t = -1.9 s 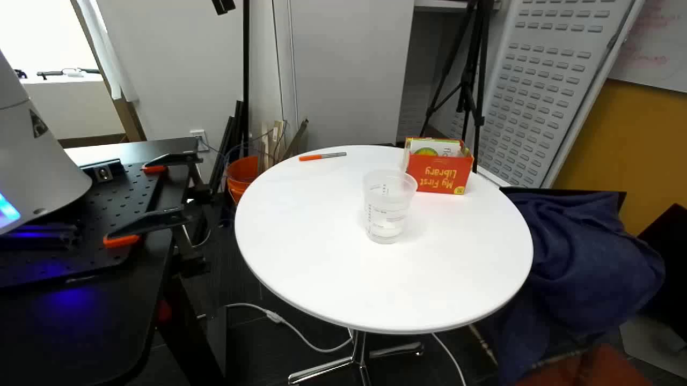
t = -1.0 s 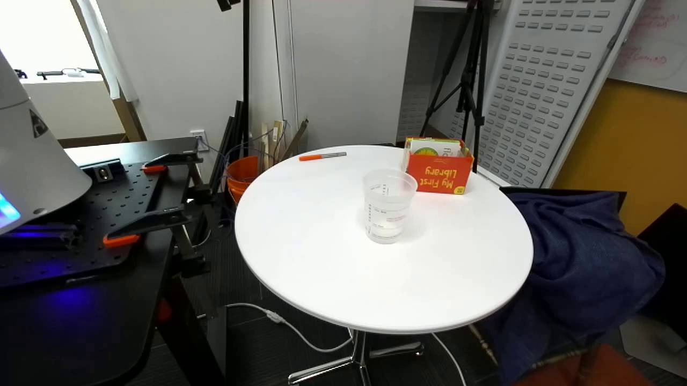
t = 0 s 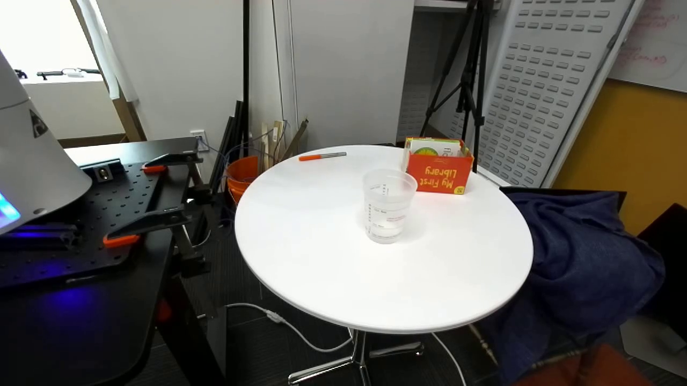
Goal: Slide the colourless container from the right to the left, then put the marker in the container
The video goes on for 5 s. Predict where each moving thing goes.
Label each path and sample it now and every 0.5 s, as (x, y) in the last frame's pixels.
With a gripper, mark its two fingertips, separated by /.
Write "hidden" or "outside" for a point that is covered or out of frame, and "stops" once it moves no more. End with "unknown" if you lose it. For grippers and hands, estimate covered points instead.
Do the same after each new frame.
gripper: outside outside outside outside/(261, 0) outside (340, 9)/(326, 15) (351, 48)/(324, 41) (349, 69)/(320, 57) (352, 69)/(322, 57) (363, 97)/(335, 81) (375, 130)/(349, 110)

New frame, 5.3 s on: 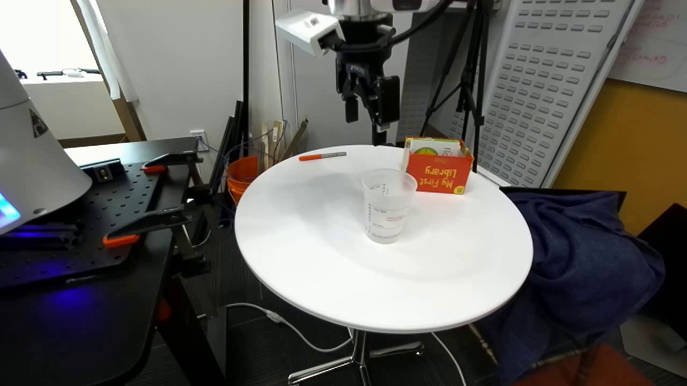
clear plastic cup: (388, 206) (388, 206) (388, 206) (388, 206) (388, 206) (392, 204) (401, 200) (389, 198) (376, 186) (363, 174) (354, 164)
gripper: (380, 143)/(354, 123) (378, 158)/(352, 136) (378, 172)/(353, 149) (381, 184)/(357, 160) (387, 189)/(365, 170) (386, 188)/(380, 183) (390, 184)/(388, 182) (379, 182)/(378, 180) (363, 170)/(362, 169) (353, 159)/(352, 158) (346, 150)/(345, 149)

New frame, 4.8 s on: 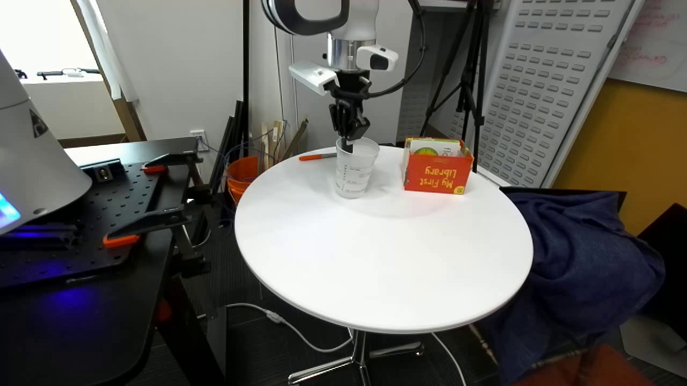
gripper: (348, 153)/(347, 152) (344, 146)/(343, 145) (345, 144)/(341, 141) (353, 141)/(338, 132) (355, 132)/(337, 121) (361, 113)/(343, 106) (364, 84)/(343, 83) (362, 80)/(341, 80) (359, 84)/(338, 83) (347, 88)/(329, 86) (333, 95)/(318, 89)

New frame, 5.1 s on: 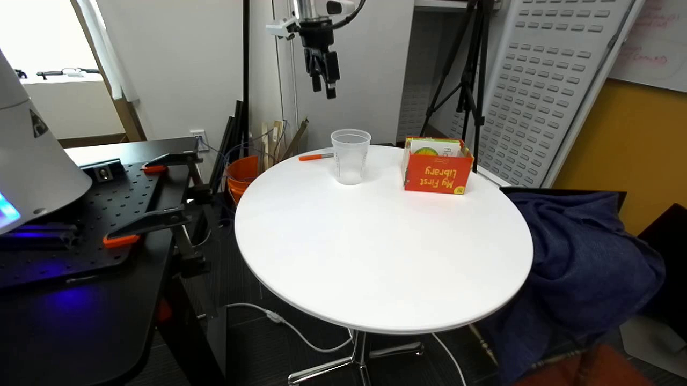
gripper: (332, 98)/(318, 91) (327, 111)/(316, 103) (323, 119)/(313, 110) (322, 128)/(312, 118) (324, 135)/(315, 124) (323, 141)/(316, 129) (323, 145)/(316, 133) (325, 151)/(316, 139) (327, 155)/(319, 142) (329, 158)/(320, 145) (329, 160)/(322, 150)

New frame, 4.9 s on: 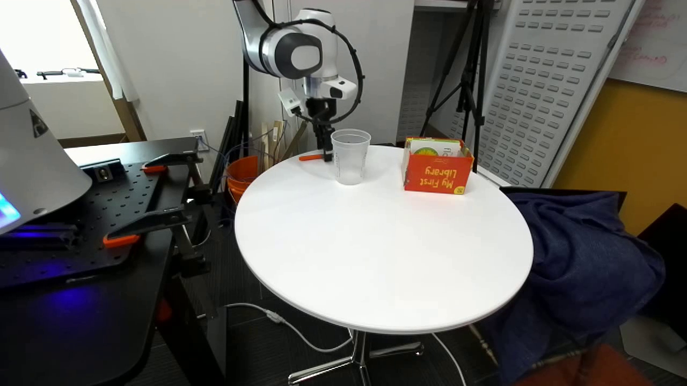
orange-capped marker: (323, 157) (323, 154) (323, 152) (323, 149) (326, 138) (328, 127) (333, 119) (337, 112) (341, 107) (344, 104) (346, 102)
gripper: (329, 160)/(321, 148) (329, 157)/(327, 153) (329, 155)/(328, 153) (329, 150)/(327, 149) (333, 140)/(331, 138) (337, 128)/(335, 127) (340, 119)/(338, 118) (345, 110)/(343, 110) (348, 105)/(347, 105) (350, 102)/(350, 101) (353, 100)/(353, 99)

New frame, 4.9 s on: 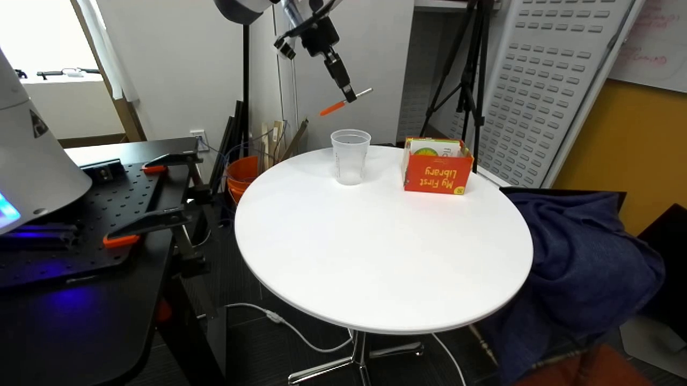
orange-capped marker: (346, 102) (349, 101) (351, 103) (351, 105) (353, 105) (357, 103) (365, 105) (368, 108) (364, 122) (355, 140) (347, 159)
gripper: (353, 100)/(352, 100) (356, 98)/(355, 98) (356, 101)/(357, 101) (353, 107)/(354, 107) (355, 105)/(355, 106) (361, 101)/(362, 102) (370, 102)/(371, 102) (373, 106)/(374, 106) (373, 104)/(376, 105) (370, 98)/(378, 102) (370, 95)/(379, 99)

